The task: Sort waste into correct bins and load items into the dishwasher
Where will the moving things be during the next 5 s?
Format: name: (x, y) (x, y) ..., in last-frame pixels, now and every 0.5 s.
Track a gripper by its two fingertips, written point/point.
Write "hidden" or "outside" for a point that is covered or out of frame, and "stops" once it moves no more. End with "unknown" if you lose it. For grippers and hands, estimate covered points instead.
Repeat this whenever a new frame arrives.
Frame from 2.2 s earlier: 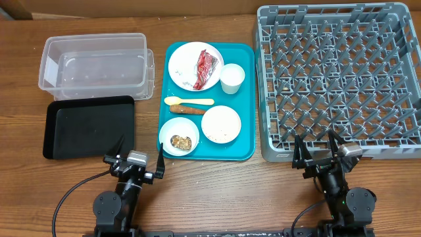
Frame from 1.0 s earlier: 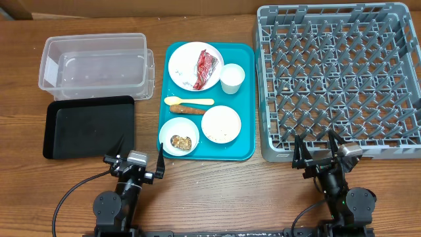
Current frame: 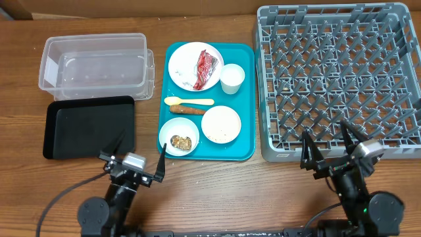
red foil wrapper: (205, 68) (205, 68) (205, 68) (205, 69) (199, 67) (173, 67) (137, 68) (122, 68) stops
crumpled white napkin: (188, 71) (188, 71) (188, 71) (188, 71) hidden hidden (109, 77) stops
white cup: (232, 78) (232, 78) (232, 78) (232, 78) (232, 78) (232, 78) (232, 78) (232, 78) (232, 78) (230, 78) (228, 68)
robot's left gripper: (127, 130)/(165, 144) (131, 70)/(168, 87) (177, 36)/(205, 48) (190, 63)/(214, 73) (198, 72)/(198, 72) (168, 40)/(168, 40) (97, 69)/(122, 60) (125, 42)/(153, 38) (207, 60)/(231, 68) (223, 80)/(228, 82) (216, 65)/(216, 65)
robot's right gripper: (305, 131)/(342, 120) (305, 102)/(342, 97) (301, 102)/(336, 99) (300, 105)/(335, 102) (300, 105)/(335, 102) (300, 105)/(336, 102) (300, 105)/(336, 102) (300, 105)/(336, 102) (300, 107)/(335, 104) (299, 108)/(334, 105) (292, 98)/(324, 94)

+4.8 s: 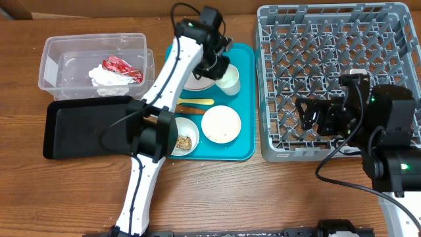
white cup: (228, 79) (230, 52) (252, 72) (235, 85) (239, 84) (244, 83) (245, 82) (263, 91) (293, 107) (305, 119) (305, 128)
robot's left gripper: (220, 77)/(220, 77) (222, 53)/(222, 53) (239, 72)/(239, 72) (230, 86)/(230, 86) (234, 77)/(234, 77) (240, 83)/(240, 83) (243, 85)/(243, 84) (243, 85)/(243, 83) (221, 97)/(227, 97) (198, 97)/(207, 99) (196, 97)/(205, 98)
robot's right gripper: (297, 104)/(331, 101) (272, 86)/(295, 78) (264, 98)/(273, 79) (262, 99)/(270, 78) (254, 95)/(264, 71) (251, 94)/(263, 71) (247, 93)/(251, 80) (272, 83)/(277, 73) (301, 105)/(319, 109) (310, 124)/(332, 130) (302, 127)/(327, 134)

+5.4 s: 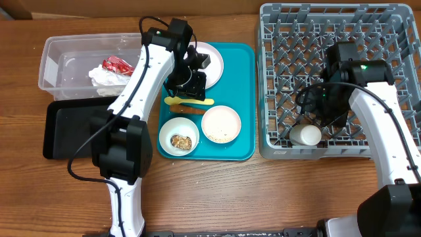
white bowl: (179, 136) (179, 136) (179, 136) (179, 136) (178, 137) (171, 135) (136, 127) (101, 118) (100, 115) (102, 107) hidden
brown food piece: (181, 142) (181, 142) (181, 142) (181, 142) (181, 143) (180, 143) hidden hidden hidden (95, 142) (95, 142)
robot's left gripper: (196, 97)/(205, 99) (191, 90)/(201, 92) (190, 115)/(199, 117) (193, 133)/(199, 134) (197, 144)/(200, 144) (197, 136)/(197, 136) (142, 107)/(142, 107) (101, 113)/(101, 113) (90, 110)/(90, 110) (105, 88)/(105, 88) (191, 91)/(191, 92)
robot's right gripper: (299, 114)/(324, 121) (297, 100)/(323, 106) (276, 111)/(303, 110) (268, 116)/(298, 114) stops

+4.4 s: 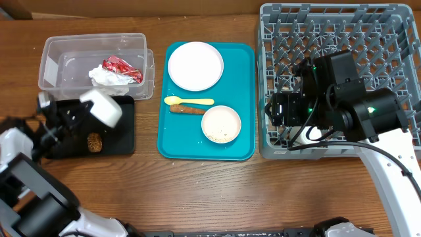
white bowl: (102, 107) hidden hidden (197, 64) stops
pale pink bowl: (221, 124) (221, 124) (221, 124) (221, 124) (221, 124) (221, 124) (198, 118) (113, 102) (106, 116) (106, 109) (118, 104)
white rice: (220, 128) (220, 128) (220, 128) (220, 128) (220, 128) (220, 128) (197, 123) (109, 109) (102, 131) (107, 133) (110, 131)
robot's left gripper: (94, 100)/(94, 100) (181, 88)/(181, 88) (207, 70)/(207, 70) (193, 77)/(215, 92) (219, 110)/(237, 126) (232, 138)/(237, 144) (224, 133)/(224, 133) (124, 95)/(124, 95) (108, 117)/(108, 117) (102, 102)/(102, 102) (101, 101)/(101, 100)

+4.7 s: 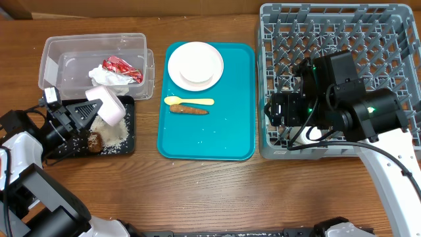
pale pink bowl: (107, 105) (126, 103) (146, 102) (164, 103) (175, 114) (187, 125) (194, 131) (194, 131) (194, 128) (207, 110) (251, 38)
robot's left gripper: (101, 101)/(101, 101) (100, 100)/(100, 100) (112, 99)/(112, 99) (184, 108)/(184, 108) (213, 141)/(213, 141) (206, 138)/(216, 143) (152, 99)/(183, 94) (134, 98)/(164, 88) (116, 94)/(146, 82) (112, 95)/(142, 82) (112, 95)/(142, 82)
robot's right gripper: (267, 113)/(299, 112) (267, 113)/(299, 112) (267, 112)/(299, 110) (267, 112)/(299, 110) (267, 112)/(299, 111) (266, 111)/(299, 109) (242, 97)/(271, 95) (209, 125)/(227, 123) (212, 127)/(216, 127) (221, 125)/(221, 125) (297, 28)/(297, 28)

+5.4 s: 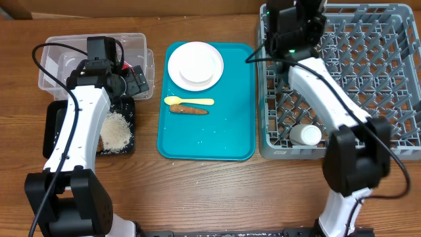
white bowl: (197, 64) (197, 64) (197, 64) (197, 64) (197, 64) (197, 64) (197, 65) (199, 68) (204, 73) (203, 76) (221, 63)
pale pink bowl: hidden hidden (307, 28) (290, 33) (279, 48) (279, 51) (278, 53) (278, 53) (278, 53) (278, 53) hidden
robot's right gripper: (323, 12)/(323, 12) (316, 33)/(316, 33) (315, 41)/(315, 41) (296, 49)/(304, 48) (275, 53)/(295, 49) (224, 65)/(247, 59) (208, 69)/(223, 71) (209, 78)/(218, 80) (215, 84)/(221, 85) (220, 83)/(220, 83) (230, 67)/(231, 67)

